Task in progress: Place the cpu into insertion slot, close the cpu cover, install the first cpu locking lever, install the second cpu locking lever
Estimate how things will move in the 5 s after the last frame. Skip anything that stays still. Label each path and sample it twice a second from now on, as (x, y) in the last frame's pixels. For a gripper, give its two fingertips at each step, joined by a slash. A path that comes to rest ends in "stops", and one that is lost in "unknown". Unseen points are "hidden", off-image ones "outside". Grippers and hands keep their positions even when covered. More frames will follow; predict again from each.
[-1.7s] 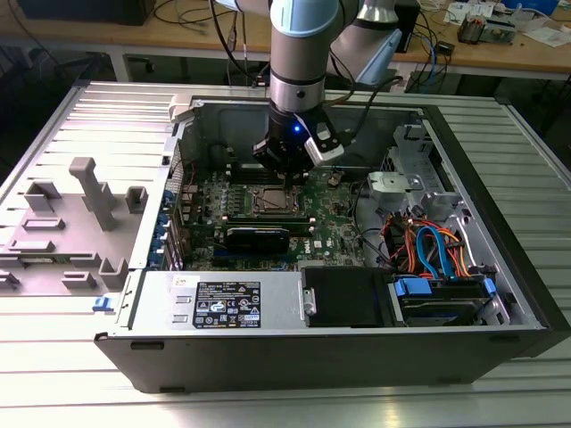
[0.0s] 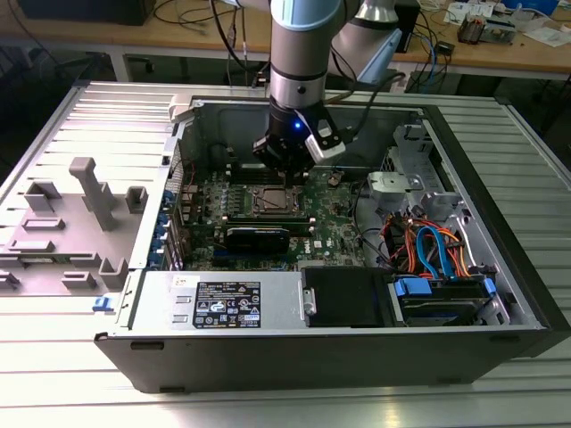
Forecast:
gripper: (288, 184)/(288, 184) (288, 187)/(288, 187) (288, 191)/(288, 191) (289, 195)/(288, 195) stops

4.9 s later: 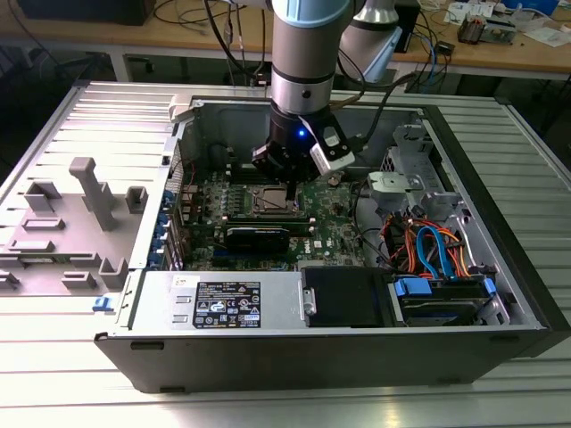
gripper: (290, 195)/(290, 195) (290, 195)/(289, 195) (290, 195)/(289, 195) (290, 196)/(289, 196) (290, 198)/(290, 198) (290, 199)/(290, 199) (289, 200)/(288, 200) (285, 200)/(285, 200) (285, 203)/(285, 203) (279, 204)/(279, 204) (273, 204)/(273, 204)

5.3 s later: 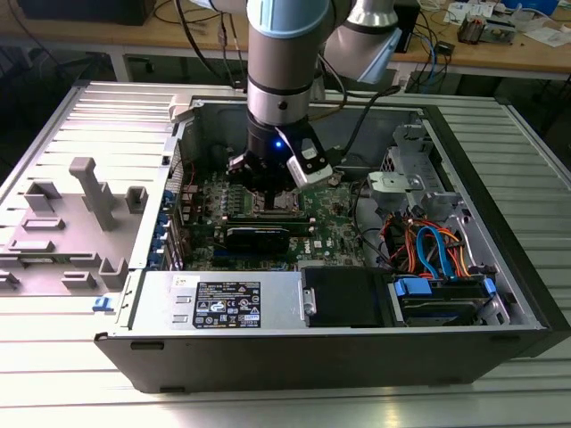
gripper: (270, 204)/(270, 204) (265, 206)/(265, 206) (261, 208)/(260, 208) (260, 209)/(259, 209) (257, 210)/(256, 210) stops

